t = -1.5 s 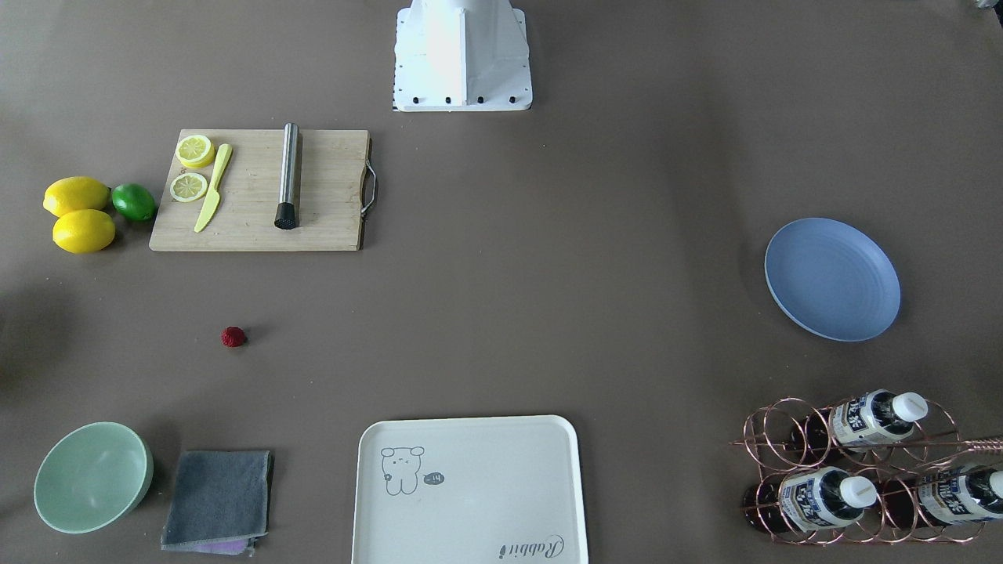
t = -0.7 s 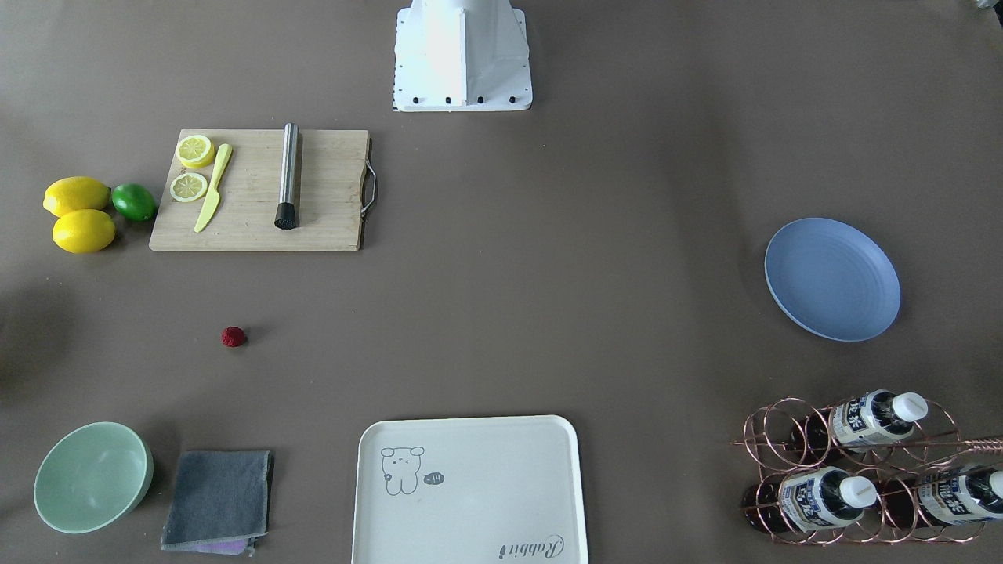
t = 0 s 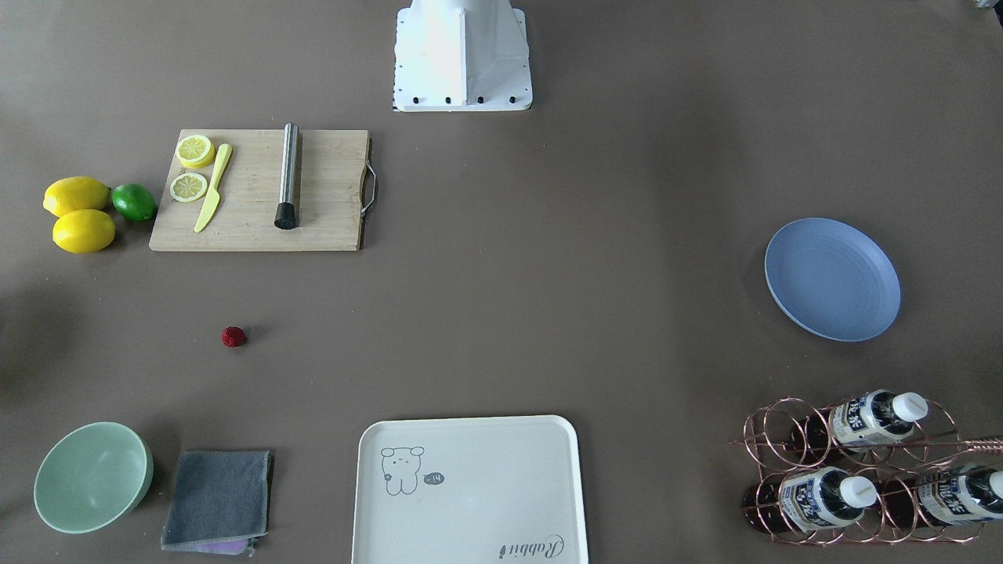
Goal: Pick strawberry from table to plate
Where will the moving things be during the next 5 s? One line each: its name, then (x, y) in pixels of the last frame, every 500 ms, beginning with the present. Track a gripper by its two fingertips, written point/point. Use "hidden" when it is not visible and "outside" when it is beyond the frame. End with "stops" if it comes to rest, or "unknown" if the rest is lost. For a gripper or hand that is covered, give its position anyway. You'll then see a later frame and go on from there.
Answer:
robot's left gripper: outside outside outside outside outside outside/(952, 215) (981, 272)/(930, 263) (941, 287)/(894, 278) (911, 286)/(870, 282) (906, 280)/(870, 277) (896, 279)/(876, 278)

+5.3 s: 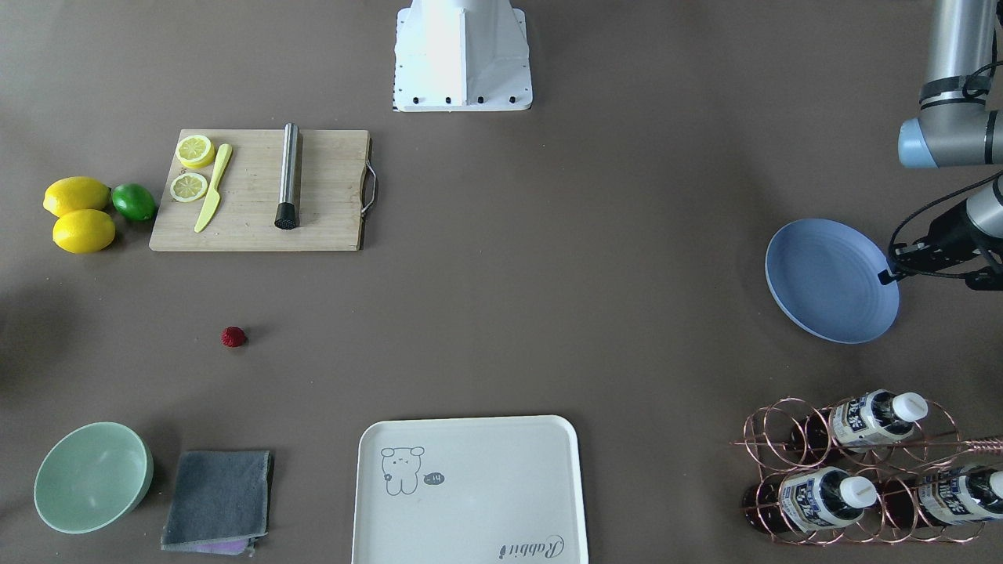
blue plate: (832, 280) (800, 297) (690, 286) (569, 272) (457, 258) stops
robot's left gripper: (888, 280)/(880, 279) (862, 286)/(860, 286) (754, 292)/(752, 292) (587, 269)/(584, 269) (524, 249)/(522, 249) (517, 245)/(515, 245) (535, 250)/(514, 249) (614, 270)/(570, 267) (736, 267)/(693, 262) (797, 249)/(756, 243) (806, 247)/(766, 243)
robot's right gripper: outside outside outside outside (37, 219)/outside (48, 221)/outside (112, 229)/(42, 240) (231, 232)/(166, 241) (331, 244)/(273, 250) (390, 256)/(336, 261) (397, 261)/(343, 265)

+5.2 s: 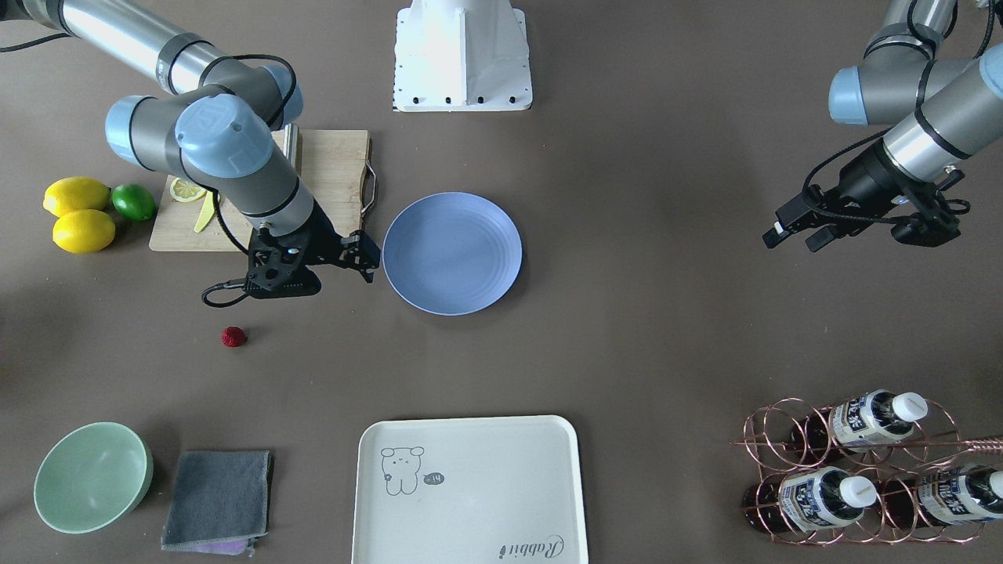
red strawberry: (233, 337) (233, 337) (233, 337) (233, 337) (247, 330) (286, 312) (324, 294) hidden hidden hidden hidden
robot's left gripper: (807, 247)/(767, 243) (811, 243)/(771, 239) (812, 241)/(771, 237) (812, 243)/(772, 240) (812, 244)/(772, 241) (812, 245)/(771, 241) (810, 246)/(769, 243) (813, 249)/(771, 244) (854, 261)/(807, 252) (877, 253)/(829, 245) (879, 251)/(832, 242)
robot's right gripper: (371, 278)/(316, 283) (284, 338)/(223, 345) (265, 347)/(206, 356) (262, 341)/(213, 348) (259, 339)/(217, 344) (250, 340)/(230, 343) (324, 308)/(303, 310) (424, 253)/(405, 254) (454, 233)/(435, 234) (459, 239)/(441, 240) (457, 245)/(439, 246)

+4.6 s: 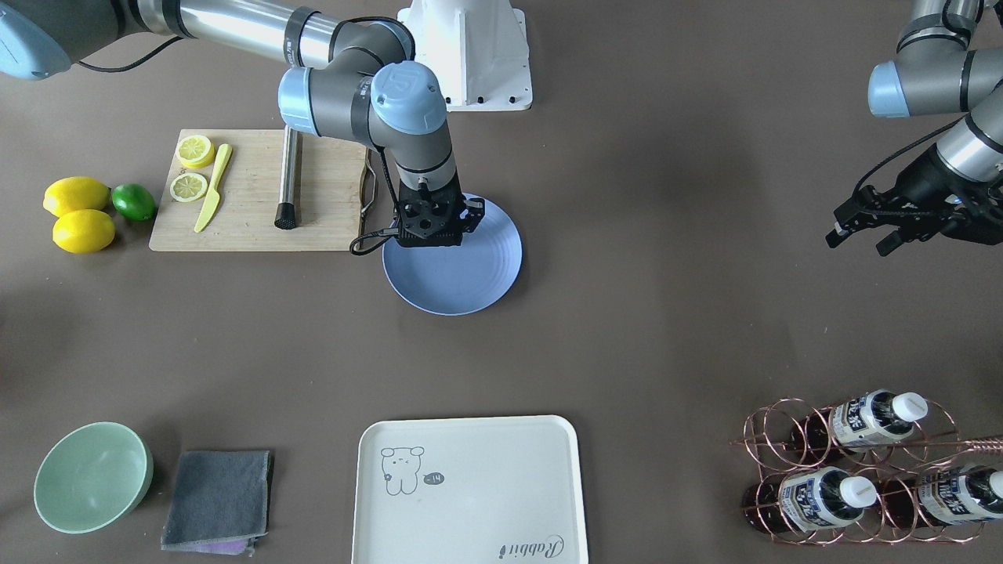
robot's left gripper: (878, 252)/(831, 243) (879, 251)/(831, 242) (879, 250)/(832, 242) (880, 250)/(832, 241) (913, 240)/(864, 230) outside/(978, 202) outside outside outside outside outside
robot's right gripper: (459, 242)/(440, 243) (457, 245)/(439, 246) (459, 244)/(438, 245) (473, 241)/(425, 243) (408, 264)/(349, 267) (183, 277)/(112, 291) outside outside outside outside outside

